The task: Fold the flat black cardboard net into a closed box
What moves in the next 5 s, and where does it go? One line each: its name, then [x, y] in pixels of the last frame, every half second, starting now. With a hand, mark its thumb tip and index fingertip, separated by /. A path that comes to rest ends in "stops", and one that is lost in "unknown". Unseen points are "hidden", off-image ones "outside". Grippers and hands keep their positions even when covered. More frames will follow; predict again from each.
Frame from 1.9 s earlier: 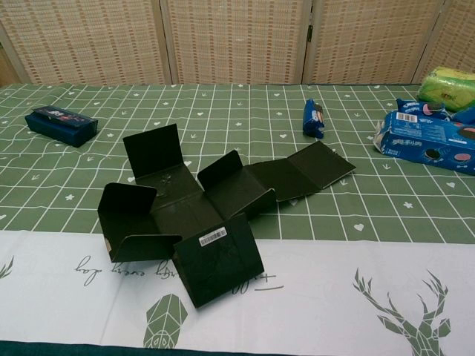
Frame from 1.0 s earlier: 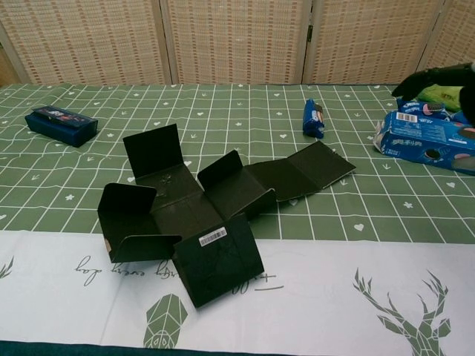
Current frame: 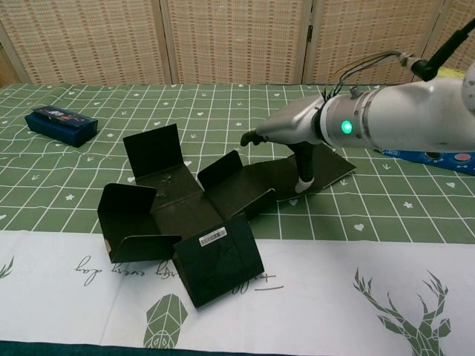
black cardboard box: [208, 208] [206, 209] [204, 210] [204, 209] [206, 204] [221, 194] [232, 192] [232, 193] [229, 195] [228, 196] [227, 203]
left robot hand: outside outside outside outside outside [16, 201]/[42, 119] [94, 221]/[131, 134] [147, 220]/[175, 133] [172, 216]/[188, 129] [182, 223]/[191, 138] [190, 224]/[198, 144]
right robot hand: [298, 191]/[242, 144] [292, 202]/[237, 157] [292, 202]/[241, 165] [294, 202]/[242, 164] [294, 201]/[246, 156] [307, 197]/[262, 144] [317, 200]/[275, 144] [310, 198]/[266, 142] [300, 188]/[243, 137] [289, 189]/[231, 139] [283, 192]/[219, 147]

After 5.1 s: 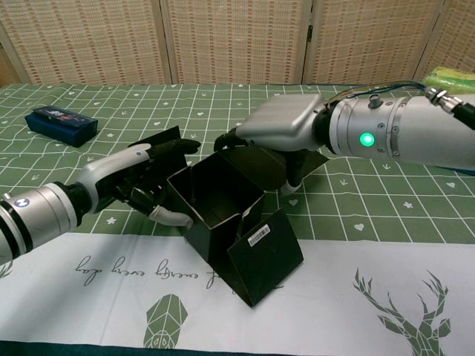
black cardboard box: [226, 205] [219, 212] [219, 214] [221, 206] [204, 208] [168, 184] [148, 148] [151, 147] [157, 168] [171, 191] [180, 201]
left robot hand: [191, 223]/[200, 145] [196, 237]/[198, 162] [200, 246]/[198, 173] [198, 245]/[198, 176] [179, 231]/[184, 169] [137, 193]/[146, 143] [115, 144]/[125, 111] [120, 145]/[131, 109] [136, 177]/[146, 130] [151, 218]/[161, 158] [157, 241]/[167, 173]
right robot hand: [282, 193]/[217, 149] [275, 189]/[205, 153] [267, 184]/[207, 162] [263, 169]/[210, 144] [284, 141]/[248, 102] [332, 142]/[303, 96] [308, 180]/[280, 90] [263, 176]/[219, 58] [230, 178]/[171, 65] [218, 208]/[145, 119] [216, 229]/[156, 179]

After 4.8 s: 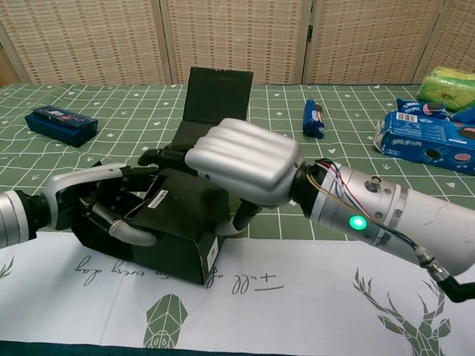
black cardboard box: [179, 200] [181, 202] [183, 205] [185, 206] [186, 206] [198, 202] [192, 203] [190, 201] stops
left robot hand: [156, 240]/[166, 173] [158, 241]/[168, 174] [162, 243]/[172, 175] [161, 245]/[173, 173] [160, 247]/[174, 172] [162, 244]/[181, 170] [166, 242]/[181, 166] [156, 244]/[175, 162] [124, 234]/[150, 148] [99, 223]/[128, 133] [79, 214]/[107, 125]
right robot hand: [216, 230]/[139, 161] [215, 228]/[183, 206] [220, 229]/[196, 216] [225, 239]/[197, 220] [230, 248]/[200, 224] [244, 249]/[205, 223] [242, 229]/[191, 186] [265, 212]/[211, 155] [296, 246]/[262, 164] [269, 286]/[269, 197] [222, 261]/[242, 185]

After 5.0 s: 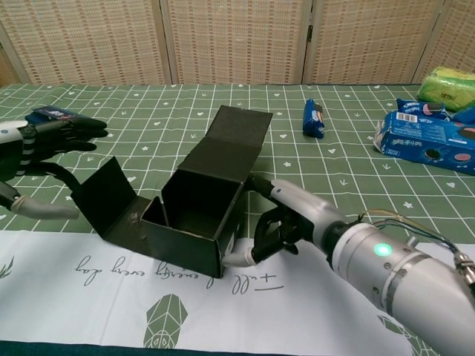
black cardboard box: [189, 200] [184, 194] [171, 193] [169, 184] [169, 182] [168, 177] [188, 147] [199, 137] [208, 132] [211, 147] [212, 166]
left robot hand: [79, 214]/[107, 125] [72, 215]/[102, 125] [66, 213]/[98, 124] [63, 215]/[96, 126] [62, 219]/[96, 129] [50, 203]/[82, 113] [13, 165]/[16, 73] [76, 169]/[63, 69] [128, 169]/[109, 60] [135, 158]/[126, 47] [155, 178]/[165, 94]
right robot hand: [222, 261]/[242, 185] [214, 261]/[235, 184] [190, 260]/[221, 185] [196, 237]/[222, 165] [197, 243]/[221, 171] [190, 231]/[213, 171] [207, 202]/[235, 144] [220, 195]/[254, 141] [231, 193]/[269, 140] [231, 208]/[263, 149] [228, 225]/[252, 161]

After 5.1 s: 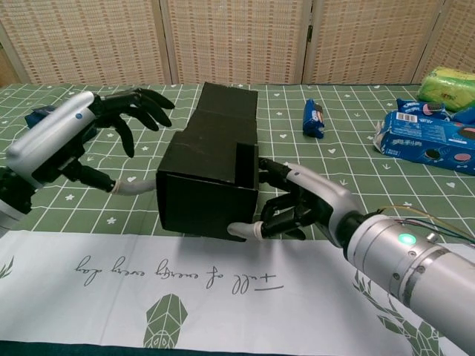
black cardboard box: [212, 171] [218, 186] [221, 192] [222, 193] [222, 196] [219, 199] [209, 198] [211, 199] [213, 200] [210, 200] [205, 197]
left robot hand: [160, 183]/[174, 106] [174, 213]/[195, 148] [182, 227]/[206, 170] [184, 229]/[208, 178] [185, 234]/[209, 192] [184, 243]/[209, 199] [175, 250]/[200, 204] [174, 267]/[193, 200] [180, 266]/[191, 209] [178, 265]/[191, 209] [171, 261]/[187, 200]
right robot hand: [228, 228]/[250, 163] [234, 248]/[252, 180] [237, 258]/[253, 187] [238, 259]/[252, 186] [240, 260]/[251, 186] [242, 260]/[248, 185] [237, 257]/[239, 182] [237, 260]/[239, 184] [239, 262]/[240, 185] [237, 262]/[238, 184] [232, 260]/[234, 182]

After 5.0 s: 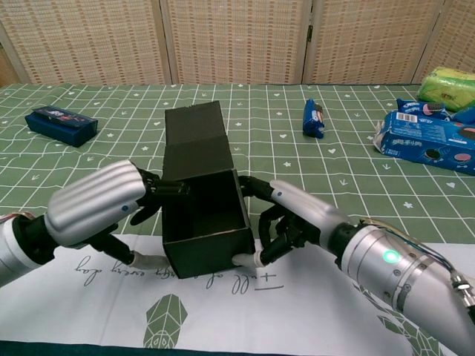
black cardboard box: [205, 197] [207, 195] [212, 205] [225, 212] [225, 211] [225, 211] [225, 211] [226, 210] [226, 204] [216, 177] [220, 154]
left robot hand: [171, 261]/[187, 200] [150, 237]/[189, 171] [119, 215]/[145, 112] [92, 235]/[115, 138] [110, 276]/[139, 182] [164, 270]/[176, 185] [193, 273]/[191, 190] [199, 271]/[195, 191] [200, 260]/[193, 189] [179, 235]/[180, 158] [173, 217]/[178, 130]
right robot hand: [232, 260]/[234, 182] [233, 258]/[237, 182] [244, 268]/[243, 186] [313, 244]/[297, 152] [360, 129]/[347, 39] [378, 125]/[365, 36] [398, 130]/[382, 44] [400, 136]/[385, 51] [389, 156]/[377, 84] [350, 197]/[325, 147] [311, 199]/[281, 136]

